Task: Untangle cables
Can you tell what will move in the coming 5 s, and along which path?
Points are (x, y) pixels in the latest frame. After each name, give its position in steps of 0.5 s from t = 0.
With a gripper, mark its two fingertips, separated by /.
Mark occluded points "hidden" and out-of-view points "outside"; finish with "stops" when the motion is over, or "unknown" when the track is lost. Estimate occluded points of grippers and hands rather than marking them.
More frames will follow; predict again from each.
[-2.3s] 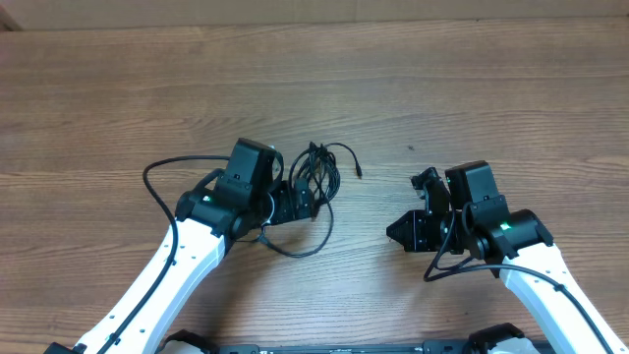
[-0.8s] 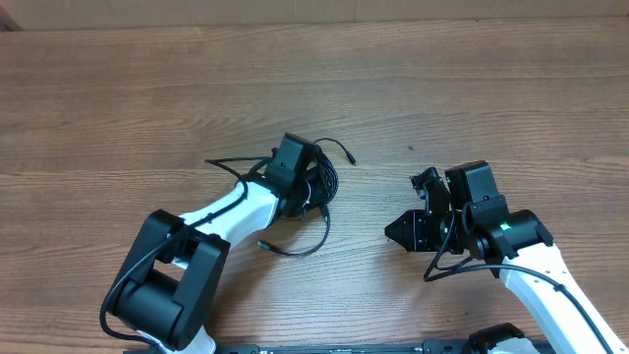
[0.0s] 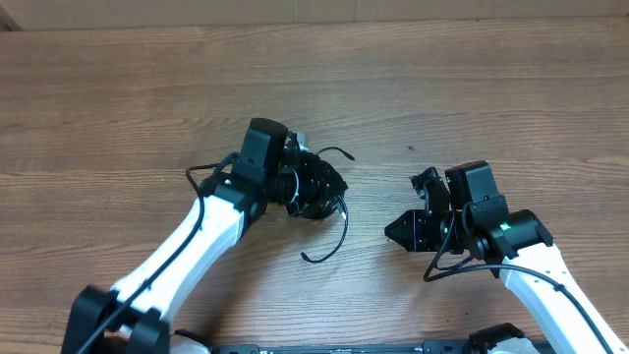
black USB cable: (320, 191) (317, 190) (314, 189) (319, 192) (323, 195) (325, 195) (326, 193) (326, 193) (326, 195) (325, 200) (312, 208)
thin black cable: (323, 205) (319, 206) (309, 207) (317, 212) (326, 217) (330, 217) (331, 215) (331, 215) (329, 218) (324, 223) (309, 226)
robot's left gripper: (346, 187)/(347, 186) (302, 200)/(331, 177) (268, 159)/(297, 143) (265, 177)/(296, 171) (294, 203)/(294, 203) (319, 231)/(341, 193) (295, 199)/(332, 181) (272, 187)/(313, 183) (293, 191)/(303, 189) (296, 196)/(297, 196) (278, 196)/(278, 196)
robot's right gripper: (389, 233)/(392, 232) (389, 232)/(392, 232) (391, 230)/(395, 230) (390, 229)/(395, 229) (390, 227)/(395, 227) (390, 226)/(398, 226) (389, 230)/(397, 230) (388, 227)/(397, 227) (389, 229)/(398, 229) (391, 236)/(400, 237) (364, 251)/(380, 239)

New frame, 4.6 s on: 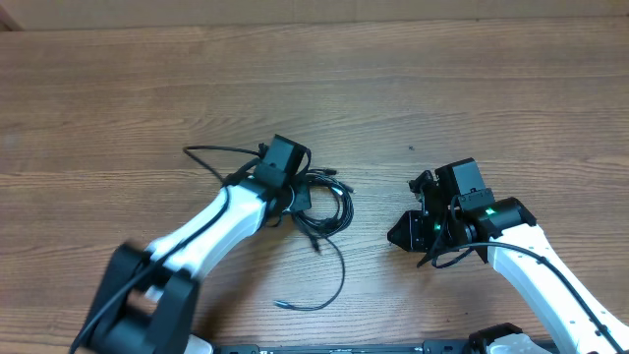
black USB cable: (324, 202) (309, 210) (326, 239) (334, 252) (302, 229) (283, 221) (298, 217) (307, 221) (301, 214) (303, 215) (320, 215)
thin black cable: (323, 224) (306, 226) (318, 253) (325, 265) (296, 245) (280, 239) (296, 232) (302, 239) (298, 234) (300, 235) (313, 235)
robot's left gripper: (295, 196)/(295, 196) (279, 200)/(279, 200) (311, 229)/(312, 229) (324, 231)/(324, 231) (303, 218)/(304, 218) (252, 215)/(253, 215) (274, 205)/(274, 205) (287, 213)/(287, 213) (291, 214)/(292, 214) (301, 219)/(301, 219) (302, 220)/(302, 220)
robot's right gripper: (391, 238)/(399, 238) (364, 259)/(377, 240) (365, 292)/(373, 247) (362, 261)/(372, 242) (376, 242)/(379, 241) (387, 225)/(390, 225) (347, 239)/(359, 228) (342, 217)/(347, 212) (326, 199)/(332, 194) (297, 192)/(307, 183) (341, 185)/(350, 184)

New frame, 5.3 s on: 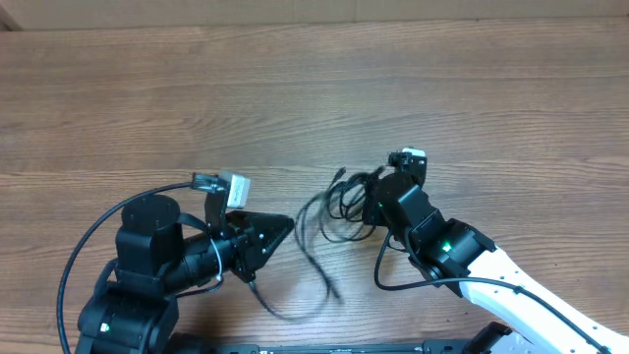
black USB cable: (342, 213) (340, 204) (340, 204) (340, 204) (344, 205) (347, 208) (337, 213) (328, 216) (319, 216) (327, 222) (337, 230)
thin black cable: (330, 236) (328, 231) (328, 231) (328, 231) (332, 232) (333, 235) (324, 240) (315, 242) (307, 243) (311, 251) (319, 253)
robot's left gripper: (288, 221)/(291, 222) (264, 213)/(285, 217) (273, 209)/(295, 204) (306, 233)/(328, 219) (333, 223)/(342, 217) (333, 224)/(333, 224) (321, 202)/(322, 202) (301, 203)/(302, 203) (300, 208)/(300, 208) (267, 222)/(310, 207) (280, 221)/(322, 204)
robot's right gripper: (371, 186)/(381, 187) (364, 193)/(381, 195) (383, 231)/(406, 234) (399, 232)/(426, 244) (397, 233)/(425, 245) (395, 235)/(422, 247) (376, 228)/(402, 240) (359, 229)/(383, 241) (340, 214)/(345, 217) (362, 201)/(362, 201) (371, 228)/(396, 229)

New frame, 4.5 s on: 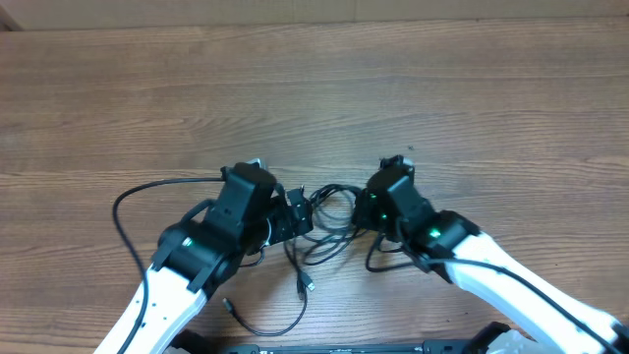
black USB cable: (327, 222) (337, 230) (346, 236) (352, 234) (355, 233) (355, 233) (355, 232) (355, 232) (351, 231) (333, 227) (323, 229)
thin black cable: (311, 251) (319, 253) (326, 255) (332, 254) (335, 252) (335, 252) (335, 252) (335, 252) (332, 251) (317, 249) (310, 251)
robot's left gripper: (267, 222)/(310, 207) (280, 221)/(322, 204) (305, 214)/(336, 206) (324, 230)/(356, 220) (332, 229)/(349, 223) (324, 225)/(358, 213) (325, 223)/(356, 214) (337, 218)/(352, 214) (334, 224)/(334, 224) (310, 217)/(310, 217) (305, 219)/(305, 219)
robot's right gripper: (362, 201)/(362, 201) (371, 228)/(396, 229) (362, 223)/(406, 229) (407, 227)/(449, 255) (411, 222)/(453, 252) (412, 222)/(453, 252) (411, 225)/(453, 255) (411, 226)/(452, 256) (401, 229)/(443, 256) (365, 237)/(409, 242) (341, 237)/(357, 242)

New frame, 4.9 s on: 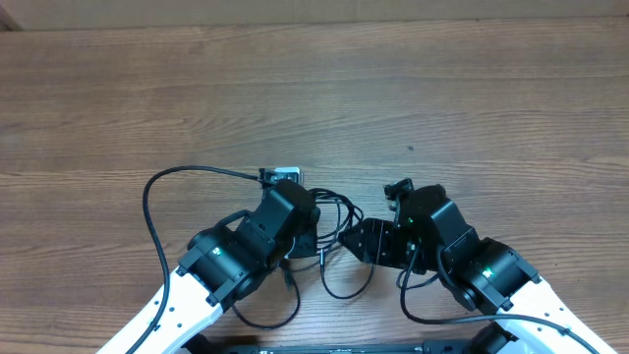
black USB cable: (323, 229) (323, 228) (322, 227) (321, 225) (325, 226) (327, 222) (339, 212) (373, 210) (384, 213) (395, 216) (401, 218)
thin black cable: (310, 251) (310, 250) (310, 249) (311, 247) (314, 249) (319, 239) (339, 217) (380, 212) (393, 217) (406, 221) (414, 224)
robot's left gripper: (303, 219)/(303, 219) (308, 219)/(309, 219) (309, 219)/(309, 219) (308, 215)/(308, 215) (324, 215)/(325, 215) (277, 232)/(277, 232) (259, 233)/(259, 233) (224, 256)/(225, 255) (227, 256)/(245, 226) (285, 223)/(315, 214) (302, 232)/(344, 231)
robot's right gripper: (343, 239)/(361, 242) (327, 206)/(341, 218) (348, 181)/(348, 181) (337, 177)/(353, 196) (332, 177)/(337, 185) (338, 199)/(338, 199) (390, 202)/(390, 203) (459, 202)/(459, 202) (480, 207)/(480, 207) stops

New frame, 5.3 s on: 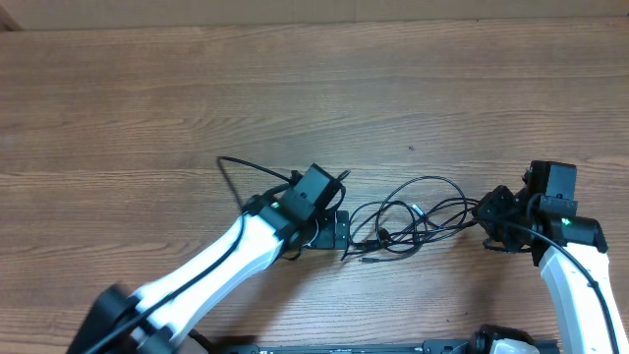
black USB cable: (401, 218) (401, 218) (397, 217) (390, 216) (341, 209) (324, 201) (322, 198) (324, 196) (330, 193) (337, 189) (341, 185)
thin black cable: (414, 224) (414, 224) (410, 224) (405, 223) (357, 215) (333, 213) (331, 213) (337, 211) (362, 200) (387, 188) (397, 184)
robot's left gripper: (297, 232)/(343, 231) (306, 221)/(356, 229) (334, 228)/(352, 230) (326, 219)/(326, 219) (307, 190)/(307, 191) (314, 176)/(314, 176) (315, 169)/(316, 169) (290, 183)/(290, 184) (182, 191)/(182, 191) (218, 191)/(218, 191) (252, 168)/(252, 168)
robot's right gripper: (477, 211)/(478, 213) (472, 207)/(482, 218) (466, 214)/(481, 231) (458, 206)/(485, 229) (405, 213)/(428, 218) (332, 240)/(357, 243) (293, 235)/(330, 227) (360, 195)/(391, 201) (430, 181)/(456, 203) (379, 199)/(412, 217) (379, 214)/(412, 228)

